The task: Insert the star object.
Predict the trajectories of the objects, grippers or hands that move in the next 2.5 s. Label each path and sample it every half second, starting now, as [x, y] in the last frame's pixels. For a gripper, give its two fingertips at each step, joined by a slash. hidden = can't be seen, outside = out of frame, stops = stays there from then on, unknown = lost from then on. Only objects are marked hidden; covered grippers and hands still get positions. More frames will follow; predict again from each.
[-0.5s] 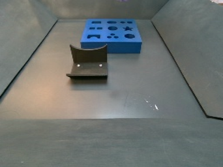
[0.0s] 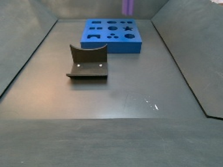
purple star peg: [128, 7] [131, 14] stops
robot gripper: outside outside [127, 1]/[138, 1] [127, 4]/[139, 5] [127, 7]/[139, 8] [127, 10]/[139, 11]

